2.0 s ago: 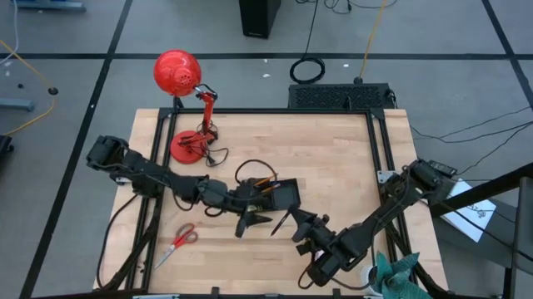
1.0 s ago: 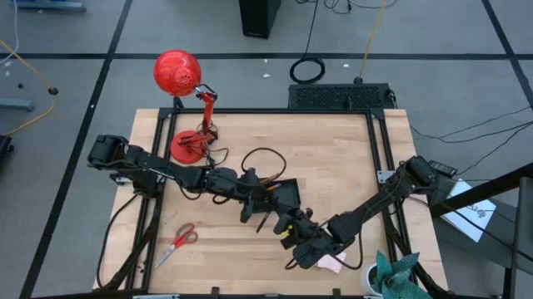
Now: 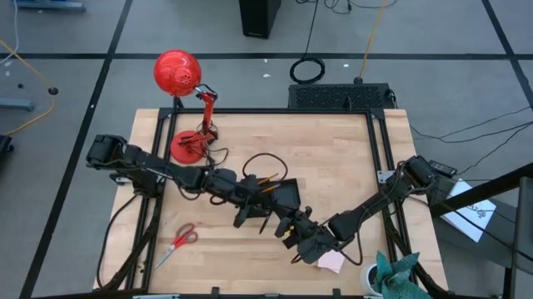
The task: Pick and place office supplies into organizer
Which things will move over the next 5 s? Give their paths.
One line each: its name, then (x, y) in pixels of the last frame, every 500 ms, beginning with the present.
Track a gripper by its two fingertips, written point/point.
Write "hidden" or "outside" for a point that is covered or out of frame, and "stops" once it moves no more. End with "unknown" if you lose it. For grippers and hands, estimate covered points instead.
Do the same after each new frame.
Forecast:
black pen: (267, 219) (264, 218) (263, 208) (264, 205) (264, 202) (263, 195) (260, 186) (260, 184) (261, 187) stops
robot's left gripper: (270, 204)/(268, 216) (272, 205)/(270, 217) (271, 210)/(271, 211) (270, 211)/(270, 212) (270, 210)/(270, 211) (273, 198)/(272, 200) (270, 175)/(270, 176) (264, 175)/(265, 176) (265, 179)/(265, 180) (269, 183)/(269, 184) (269, 182)/(270, 191)
robot's right gripper: (274, 204)/(274, 204) (272, 201)/(271, 201) (272, 203)/(271, 203) (273, 207)/(272, 207) (275, 216)/(274, 216) (284, 217)/(284, 216) (291, 218)/(290, 215) (299, 218)/(296, 207) stops

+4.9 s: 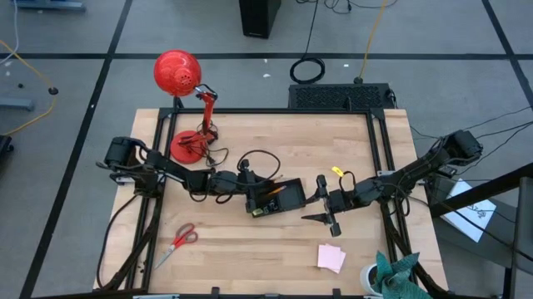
red-handled scissors: (178, 243) (178, 243) (178, 243) (178, 243) (178, 243) (178, 242) (182, 241) (196, 238) (220, 232) (243, 214) (256, 194)
robot's left gripper: (269, 183)/(270, 190) (270, 180)/(271, 192) (265, 188)/(264, 200) (210, 216)/(209, 228) (184, 216)/(186, 227) (186, 220)/(189, 230) (189, 220)/(190, 223) (204, 218)/(204, 218) (230, 217)/(230, 218) (253, 200)/(253, 200) (262, 174)/(262, 174)

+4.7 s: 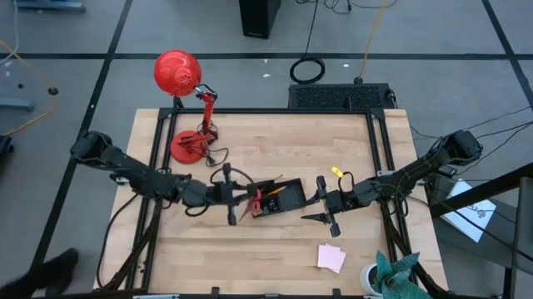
red-handled scissors: (252, 205) (258, 186) (262, 174) (268, 176) (268, 181) (266, 187) (268, 188) (268, 188) (267, 187) (267, 185) (266, 183)
robot's left gripper: (258, 191)/(258, 192) (262, 163)/(262, 164) (265, 158)/(266, 158) (274, 162)/(274, 163) (275, 171)/(275, 172) (273, 173)/(273, 174) (274, 171)/(275, 180) (273, 183)/(273, 195) (258, 232)/(258, 233) (260, 215)/(260, 215) (259, 209)/(259, 209)

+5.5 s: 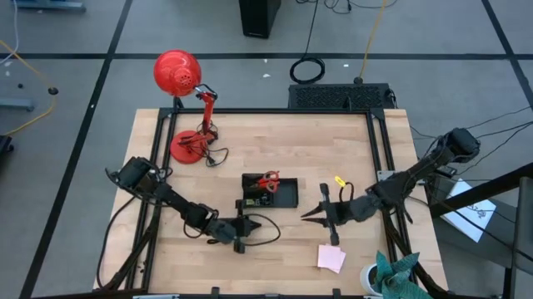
pink sticky notes: (331, 258) (331, 258) (331, 258) (331, 258) (331, 258) (325, 254) (318, 248) (310, 242) stops
robot's left gripper: (262, 225)/(262, 225) (260, 223)/(260, 224) (262, 223)/(262, 223) (266, 217)/(266, 218) (266, 221)/(266, 223) (266, 221)/(266, 223) (266, 223)/(266, 224) (266, 227)/(266, 228) (267, 226)/(267, 227) (280, 235)/(280, 237) (284, 238)/(283, 239)
robot's right gripper: (302, 219)/(302, 217) (316, 239)/(316, 239) (324, 254)/(324, 254) (352, 266)/(352, 266) (353, 276)/(353, 276) (342, 267)/(342, 267) (325, 249)/(325, 249) (330, 244)/(330, 244) (328, 248)/(328, 248) (327, 253)/(327, 253) (330, 247)/(330, 246)

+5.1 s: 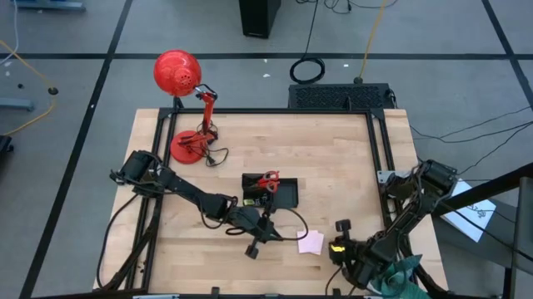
robot's left gripper: (283, 239)/(283, 240) (286, 244)/(286, 245) (300, 245)/(300, 245) (300, 244)/(300, 245) (296, 244)/(296, 244) (297, 242)/(297, 247) (301, 242)/(300, 247) (303, 243)/(303, 248) (303, 249)/(302, 255) (305, 243)/(304, 249) (304, 243)/(303, 248)
robot's right gripper: (331, 244)/(331, 243) (337, 239)/(337, 239) (336, 238)/(336, 238) (319, 253)/(319, 253) (319, 253)/(319, 253) (321, 250)/(323, 246) (322, 246)/(326, 243) (325, 245)/(329, 242) (326, 244)/(331, 241) (322, 238)/(326, 235) (320, 236)/(324, 232)

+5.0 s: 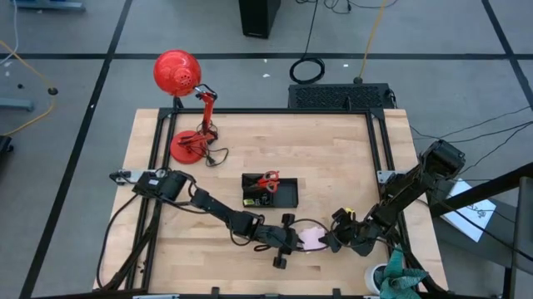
robot's left gripper: (304, 243)/(303, 248) (297, 248)/(295, 253) (295, 247)/(294, 252) (299, 243)/(298, 248) (298, 244)/(297, 249) (298, 245)/(296, 250) (298, 245)/(296, 250) (298, 243)/(297, 248) (298, 244)/(297, 249) (295, 247)/(294, 252) (289, 262)/(287, 267)

